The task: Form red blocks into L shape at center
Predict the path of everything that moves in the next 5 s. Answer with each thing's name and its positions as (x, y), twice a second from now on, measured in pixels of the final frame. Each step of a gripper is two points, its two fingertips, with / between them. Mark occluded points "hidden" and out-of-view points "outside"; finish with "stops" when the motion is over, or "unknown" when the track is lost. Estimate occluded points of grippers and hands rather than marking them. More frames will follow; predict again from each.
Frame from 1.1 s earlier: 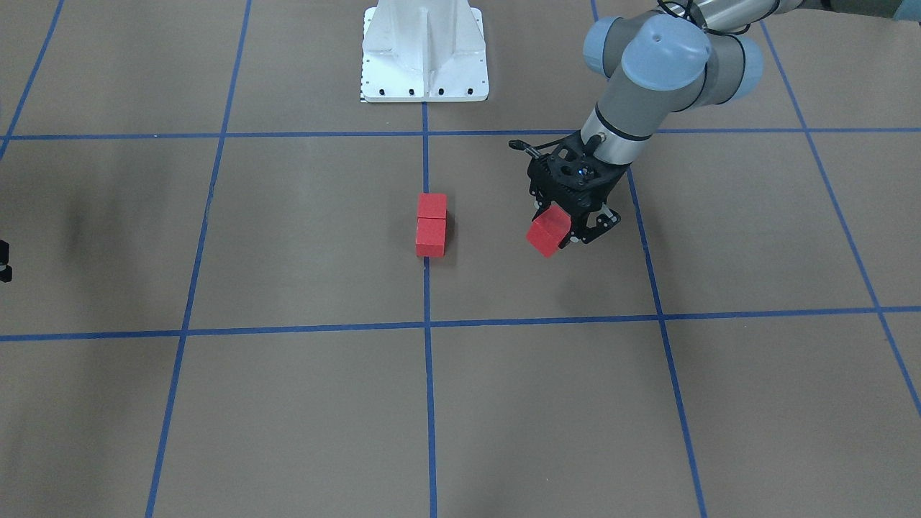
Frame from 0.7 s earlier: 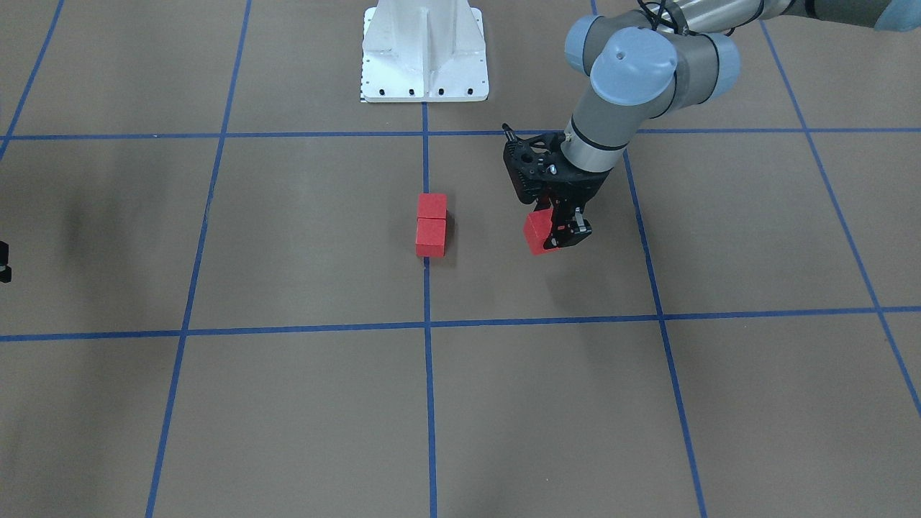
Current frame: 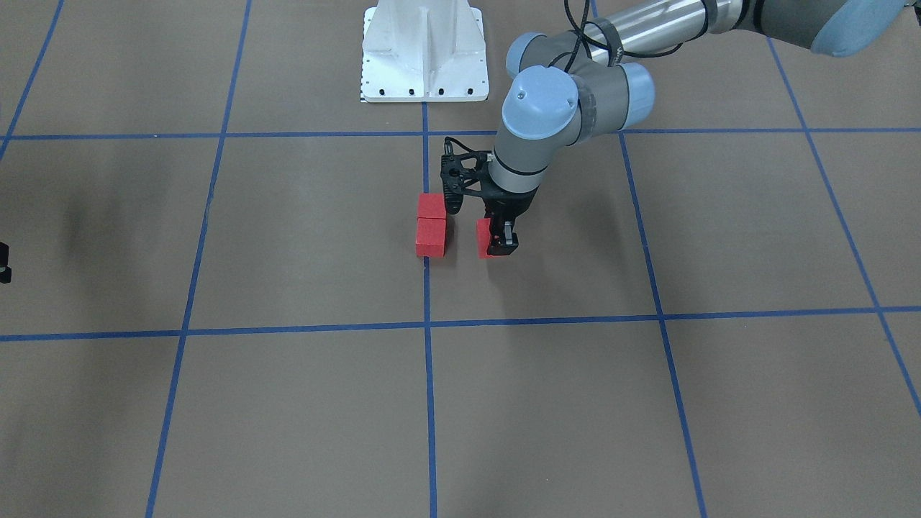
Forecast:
red block: (492, 237) (475, 232) (469, 232) (463, 232) (460, 232) (458, 232) (454, 234) stops
robot's left gripper: (493, 254)/(489, 228) (473, 245)/(470, 220) (463, 246)/(462, 221) (459, 245)/(458, 220) (458, 244)/(457, 219) (454, 243)/(454, 219) (451, 247)/(451, 222) (450, 249)/(449, 224) (442, 259)/(443, 224) stops

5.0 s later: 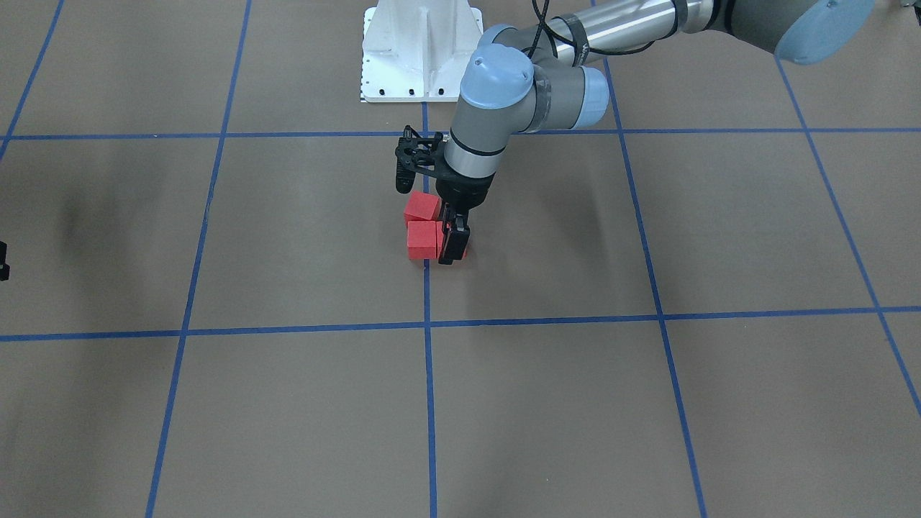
robot's left gripper: (443, 263)/(443, 223) (455, 263)/(451, 221) (496, 285)/(472, 247) (568, 303)/(526, 262) (709, 315)/(648, 280) (884, 268)/(818, 251) outside/(904, 211) outside stops
robot's right gripper: (0, 274)/outside outside outside outside outside outside outside outside outside outside outside

